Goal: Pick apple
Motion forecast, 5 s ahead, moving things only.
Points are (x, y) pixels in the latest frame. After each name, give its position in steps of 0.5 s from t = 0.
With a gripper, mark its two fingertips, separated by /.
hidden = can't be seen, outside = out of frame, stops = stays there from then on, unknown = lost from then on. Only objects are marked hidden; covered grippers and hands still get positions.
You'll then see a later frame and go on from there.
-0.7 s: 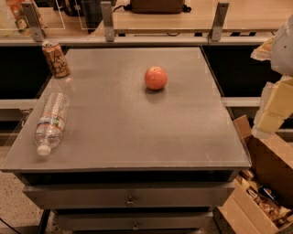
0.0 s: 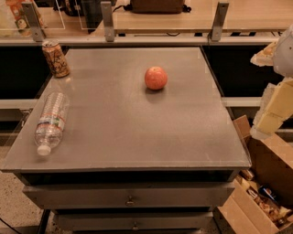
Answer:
robot gripper: (255, 136)/(252, 61) (251, 137)/(252, 69) (247, 137)/(253, 76) (235, 133)/(247, 77) (206, 116)/(228, 65) (187, 110)/(207, 62) (169, 103)/(187, 58) (154, 99)/(170, 56) (150, 98)/(165, 59) (149, 97)/(163, 61) (147, 91)/(157, 64)

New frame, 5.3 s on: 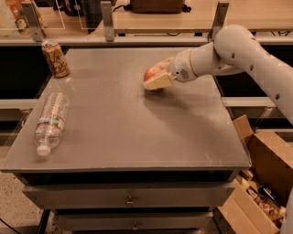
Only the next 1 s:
red apple: (155, 79) (154, 76) (154, 69)
robot gripper: (145, 85)/(152, 68) (144, 82)/(151, 65) (144, 75)/(151, 58)

